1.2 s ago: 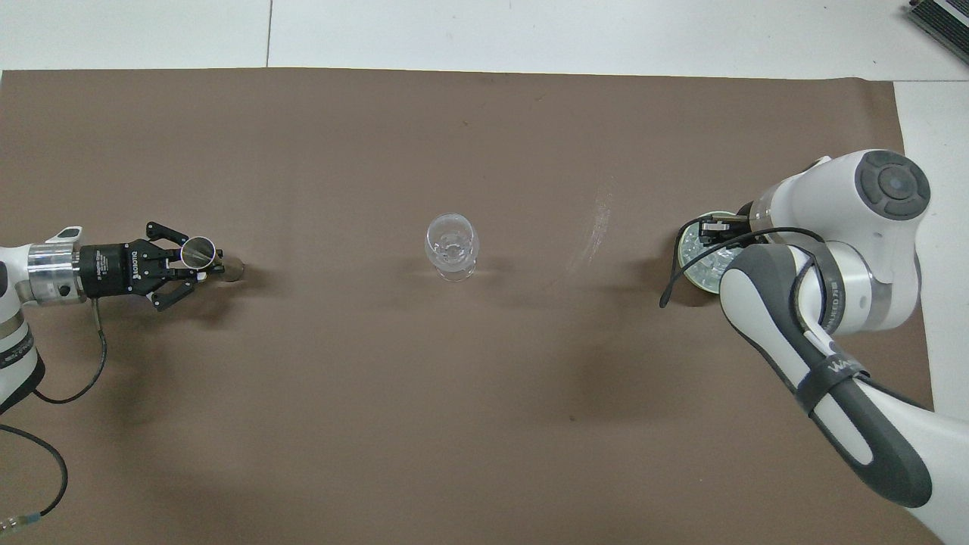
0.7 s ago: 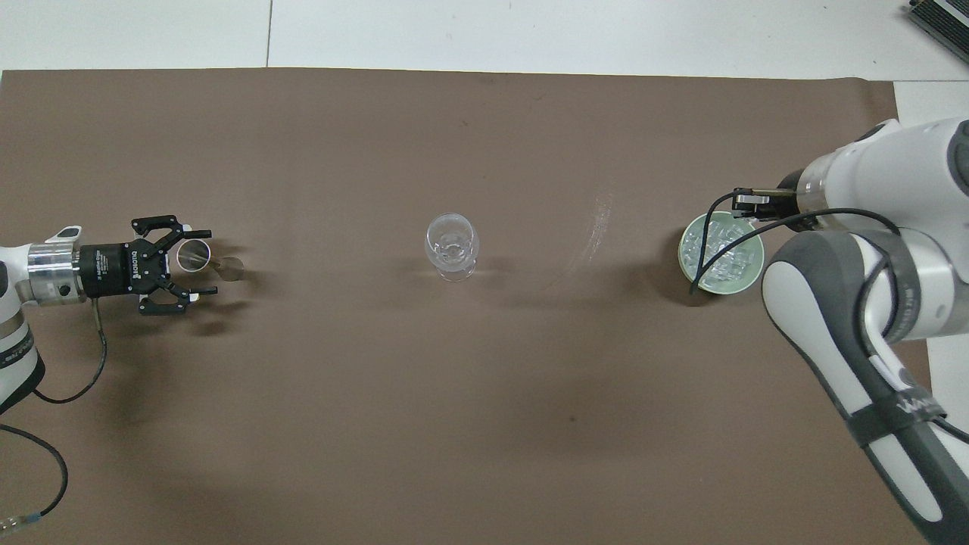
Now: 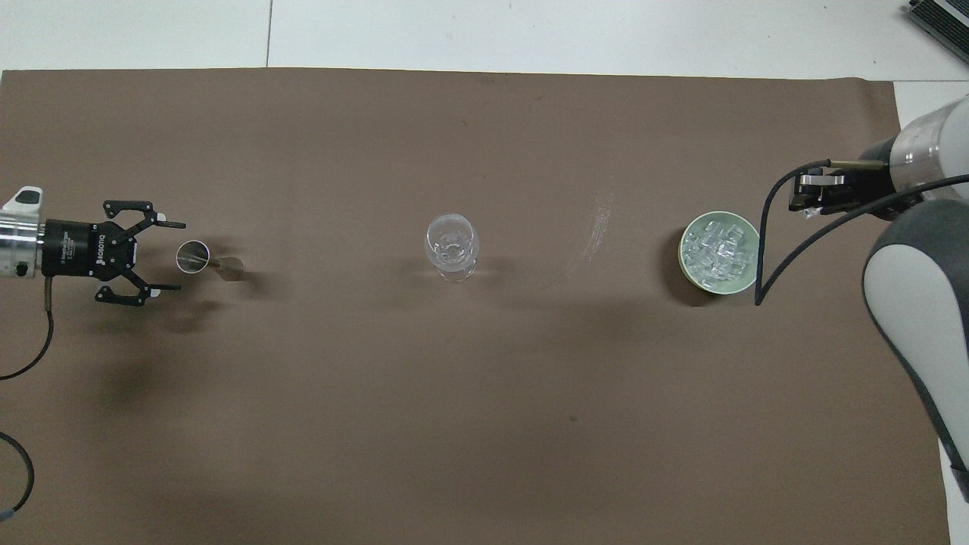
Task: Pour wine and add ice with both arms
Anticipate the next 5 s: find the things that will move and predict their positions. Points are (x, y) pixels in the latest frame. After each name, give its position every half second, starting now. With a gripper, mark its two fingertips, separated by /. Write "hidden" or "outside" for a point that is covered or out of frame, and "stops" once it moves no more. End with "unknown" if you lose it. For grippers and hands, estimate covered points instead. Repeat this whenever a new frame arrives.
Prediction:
clear ice cube: (810, 210) (807, 212) (739, 224) (629, 237) (518, 251) hidden hidden hidden hidden hidden hidden
robot's left gripper: (185, 225)/(181, 281) (120, 198)/(104, 257) (114, 203)/(72, 248) (119, 215)/(54, 236) (158, 241)/(84, 248) (141, 251)/(64, 248) (141, 254)/(62, 250) (130, 260)/(49, 255) (80, 253)/outside (121, 258)/(39, 254) (132, 260)/(51, 255)
robot's right gripper: (821, 205)/(794, 202) (816, 206)/(788, 203) (748, 217)/(721, 212) (640, 237)/(614, 229) (532, 250)/(507, 240) (482, 245)/(457, 236) (466, 231)/(443, 223) (463, 222)/(440, 215) (460, 217)/(437, 211) (460, 225)/(438, 219) (466, 227)/(432, 218)

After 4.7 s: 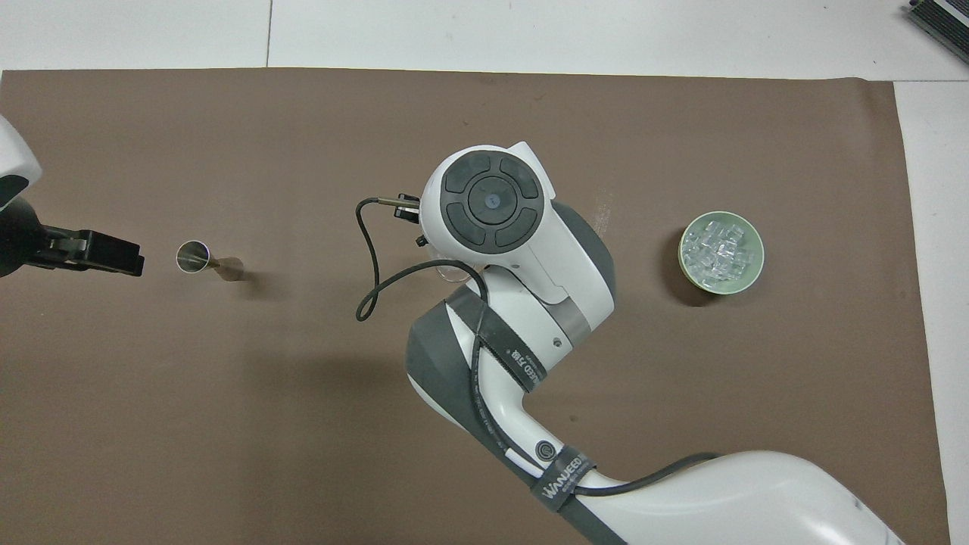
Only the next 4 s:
robot's right gripper: (463, 225)/(435, 218) (464, 230)/(429, 222) (468, 239)/(431, 231) (580, 231)/(523, 217) (769, 275)/(681, 255) (818, 289)/(726, 272) (872, 277)/(781, 261) (894, 270)/(802, 257) unknown

